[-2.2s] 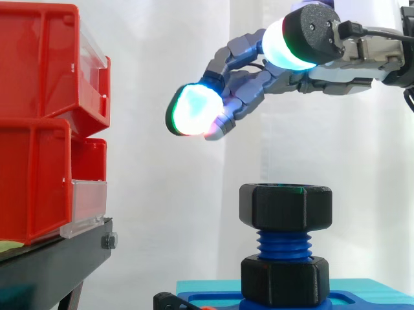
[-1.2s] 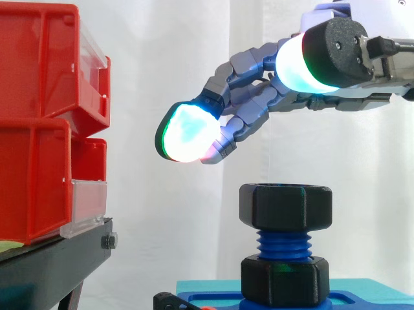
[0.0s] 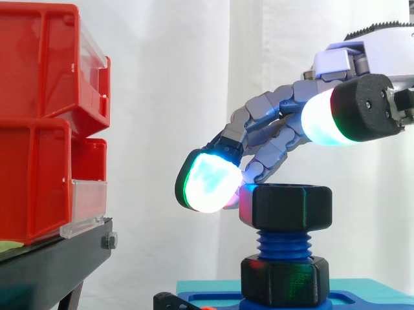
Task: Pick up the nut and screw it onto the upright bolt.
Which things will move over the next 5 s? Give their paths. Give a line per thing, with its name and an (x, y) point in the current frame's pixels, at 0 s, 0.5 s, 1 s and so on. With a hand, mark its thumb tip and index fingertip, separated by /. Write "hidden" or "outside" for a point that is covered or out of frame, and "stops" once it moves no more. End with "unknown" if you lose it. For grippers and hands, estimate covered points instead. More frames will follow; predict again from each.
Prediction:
five-fingered robot hand: (307, 123)/(204, 206) (305, 127)/(219, 210) (303, 140)/(239, 215) (300, 144)/(268, 215) (291, 123)/(247, 188) (282, 89)/(205, 150) (284, 84)/(194, 152) (292, 99)/(197, 179) (297, 114)/(208, 196) (300, 122)/(213, 204) (300, 129)/(222, 206)

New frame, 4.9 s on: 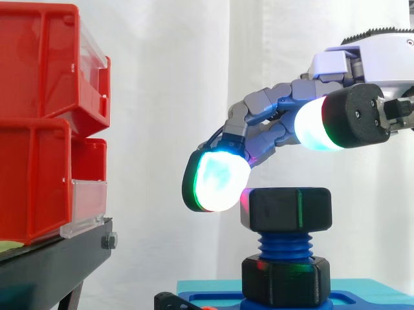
five-fingered robot hand: (300, 128)/(217, 205) (297, 135)/(241, 210) (299, 97)/(228, 187) (302, 60)/(214, 164) (305, 34)/(205, 151) (309, 56)/(213, 175) (309, 68)/(216, 185) (303, 101)/(218, 217) (299, 123)/(235, 227) (293, 125)/(255, 216) (281, 86)/(217, 177)

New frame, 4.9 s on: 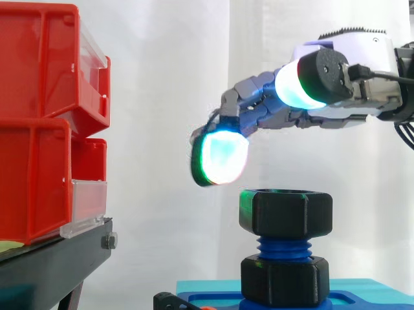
five-fingered robot hand: (280, 88)/(221, 178) (282, 77)/(201, 171) (287, 88)/(208, 186) (292, 100)/(215, 201) (295, 108)/(219, 210) (290, 115)/(235, 212) (285, 115)/(248, 205) (277, 74)/(199, 167) (276, 59)/(190, 162) (275, 68)/(182, 178) (281, 92)/(199, 200)

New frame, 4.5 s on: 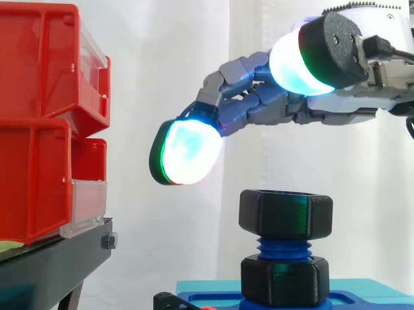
five-fingered robot hand: (275, 68)/(182, 178) (281, 92)/(199, 200) (287, 116)/(215, 223) (282, 116)/(217, 215) (276, 115)/(219, 207) (271, 114)/(221, 199) (267, 68)/(184, 155) (283, 92)/(193, 185) (288, 107)/(211, 201) (285, 116)/(235, 207) (283, 125)/(260, 213)

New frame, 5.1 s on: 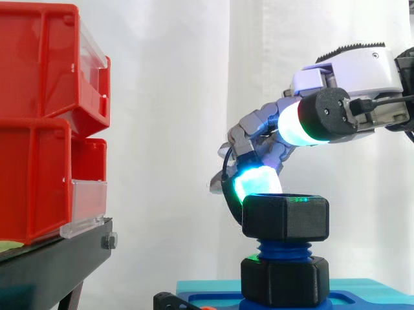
five-fingered robot hand: (283, 127)/(265, 214) (281, 106)/(237, 200) (279, 86)/(209, 186) (284, 91)/(207, 194) (288, 102)/(214, 205) (290, 112)/(223, 214) (290, 114)/(228, 216) (287, 117)/(244, 216) (286, 126)/(252, 216) (281, 127)/(267, 206) (268, 68)/(239, 154)

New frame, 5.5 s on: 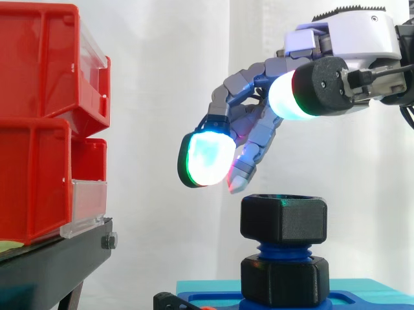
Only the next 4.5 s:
five-fingered robot hand: (274, 99)/(206, 180) (280, 105)/(197, 188) (287, 117)/(190, 195) (292, 133)/(196, 207) (296, 146)/(207, 219) (294, 148)/(220, 222) (297, 149)/(228, 225) (297, 151)/(234, 228) (292, 144)/(226, 218) (284, 129)/(207, 199)

